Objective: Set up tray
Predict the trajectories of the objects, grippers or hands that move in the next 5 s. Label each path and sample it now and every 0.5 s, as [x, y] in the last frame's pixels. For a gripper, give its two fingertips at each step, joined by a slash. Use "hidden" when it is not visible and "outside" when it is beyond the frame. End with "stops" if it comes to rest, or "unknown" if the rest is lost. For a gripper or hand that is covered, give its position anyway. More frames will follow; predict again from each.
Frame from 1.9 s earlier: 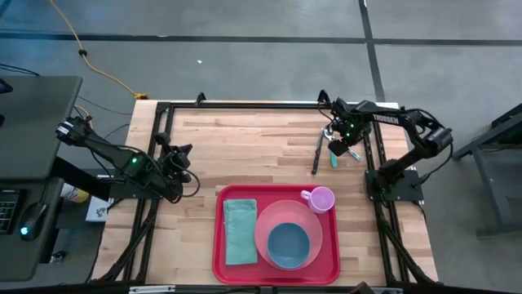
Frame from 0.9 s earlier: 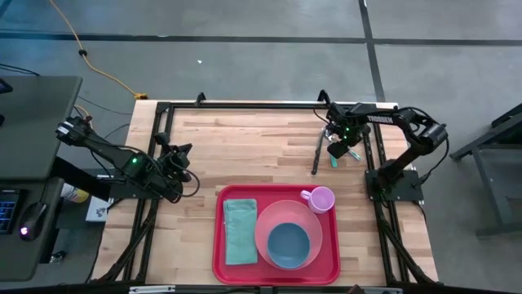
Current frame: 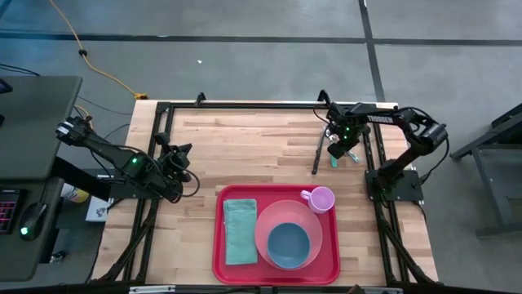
fork with pale green handle: [343, 146] [343, 146] [357, 137] [337, 133] [317, 128] [292, 138] [256, 193] [250, 193] [243, 171] stops
robot's left gripper: [191, 143]/[192, 145] [191, 143]/[192, 145] [191, 143]/[192, 146] [191, 144]/[192, 146] [191, 144]/[192, 147] [192, 146]/[193, 148] [197, 151]/[198, 153] [216, 163]/[217, 166] [224, 182]/[223, 186] [225, 162]/[227, 181] [230, 162]/[233, 183]
robot's right gripper: [346, 150]/[346, 150] [346, 150]/[347, 150] [363, 142]/[363, 142] [356, 134]/[356, 134] [333, 123]/[334, 123] [293, 145]/[293, 145] [258, 207]/[258, 207] [256, 188]/[256, 188] [249, 172]/[249, 172] [247, 174]/[247, 174] [243, 173]/[243, 173]

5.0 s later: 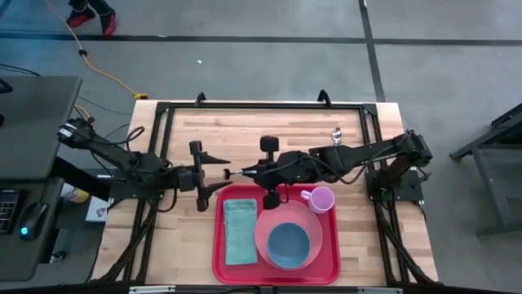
fork with pale green handle: [240, 173] [240, 174] [240, 163] [238, 153] [235, 138] [229, 126] [226, 128] [225, 131] [222, 136] [214, 160] [210, 182]
robot's left gripper: [230, 162]/[233, 183] [235, 162]/[236, 183] [226, 140]/[234, 155] [228, 162]/[232, 180] [225, 153]/[231, 171] [217, 139]/[226, 154] [220, 123]/[231, 138] [226, 131]/[226, 132] [225, 131]/[225, 131] [224, 139]/[224, 139] [208, 188]/[208, 188]
robot's right gripper: [243, 173]/[243, 173] [243, 174]/[243, 174] [244, 163]/[244, 163] [244, 154]/[244, 154] [241, 133]/[241, 133] [233, 128]/[233, 128] [231, 129]/[231, 129] [230, 131]/[231, 131] [230, 133]/[230, 133] [258, 127]/[263, 117] [305, 115]/[314, 102]

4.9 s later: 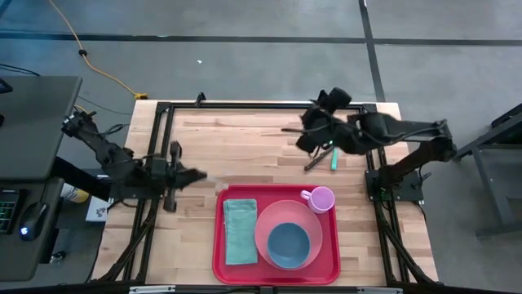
fork with pale green handle: [207, 179] [220, 197] [232, 214] [244, 228] [247, 227] [244, 227] [244, 229] [246, 232] stops
robot's left gripper: [207, 175]/[207, 176] [223, 222]/[223, 222] [237, 238]/[237, 239] [249, 228]/[249, 228] [251, 223]/[251, 224] [247, 222]/[247, 223] [247, 225]/[247, 225] [251, 231]/[251, 231] [250, 233]/[250, 233] [251, 232]/[250, 235] [251, 228]/[250, 237]
robot's right gripper: [301, 116]/[310, 103] [311, 113]/[319, 100] [314, 110]/[322, 97] [315, 111]/[323, 99] [317, 113]/[325, 100] [317, 114]/[325, 102] [316, 116]/[324, 103] [315, 120]/[323, 107] stops

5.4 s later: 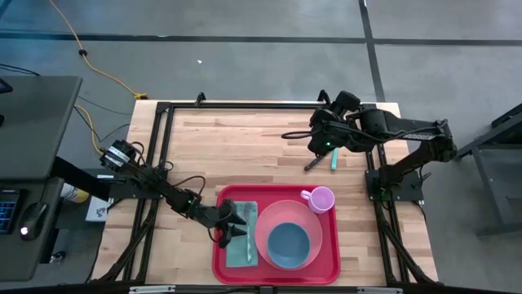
robot's left gripper: [246, 225]/[246, 235] [249, 222]/[248, 233] [249, 167]/[251, 179] [235, 153]/[236, 165] stops
robot's right gripper: [316, 121]/[324, 108] [316, 121]/[324, 108] [317, 133]/[324, 120] [327, 137]/[332, 124] [330, 145]/[332, 133] [321, 155]/[318, 145] [315, 166]/[310, 155] [313, 169]/[309, 159] [313, 170]/[310, 163] [312, 172]/[310, 167] [311, 168]/[311, 167]

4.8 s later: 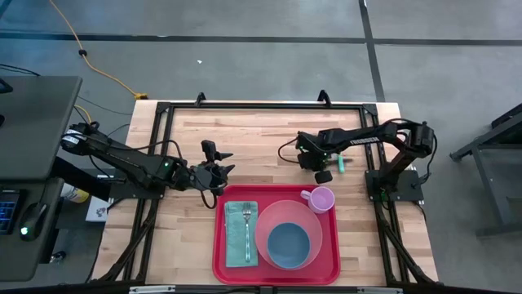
knife with dark handle: [328, 161] [323, 158] [309, 154] [296, 151] [286, 172] [278, 177] [272, 183] [266, 204] [259, 225] [262, 220] [265, 205]
robot's left gripper: [233, 154]/[235, 166] [233, 154]/[235, 166] [233, 154]/[235, 166] [233, 154]/[235, 166] [235, 159]/[236, 171] [234, 159]/[235, 171] [234, 156]/[235, 168] [231, 152]/[233, 165] [233, 158]/[234, 171] [234, 165]/[233, 178] [239, 180]/[236, 193]
robot's right gripper: [312, 170]/[311, 168] [309, 164]/[309, 162] [290, 149]/[290, 147] [284, 151]/[283, 149] [270, 180]/[269, 179] [267, 195]/[265, 194] [261, 210]/[260, 210] [251, 243]/[249, 242] [241, 262]/[239, 262] [246, 252]/[244, 251] [258, 234]/[257, 233]

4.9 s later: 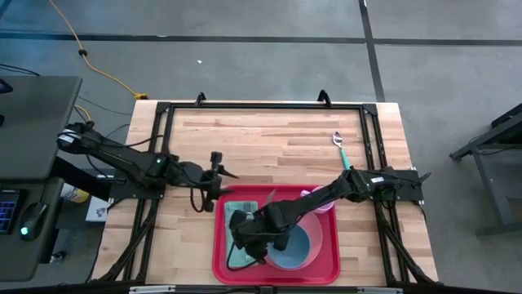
knife with dark handle: [264, 209] [269, 191] [273, 189] [281, 187] [278, 182] [274, 185] [272, 184] stops
robot's left gripper: [238, 177]/[236, 191] [245, 192]/[240, 205] [252, 200]/[247, 213] [251, 189]/[246, 202] [251, 178]/[245, 191] [253, 185]/[246, 197] [261, 183]/[252, 199] [260, 185]/[252, 201] [264, 188]/[255, 202] [262, 191]/[254, 204] [262, 195]/[253, 208]
robot's right gripper: [254, 236]/[253, 235] [260, 214]/[259, 214] [264, 209]/[262, 209] [270, 205]/[268, 205] [262, 209]/[261, 208] [261, 208]/[260, 207] [258, 210]/[256, 209] [257, 208]/[255, 208] [256, 211]/[254, 211] stops

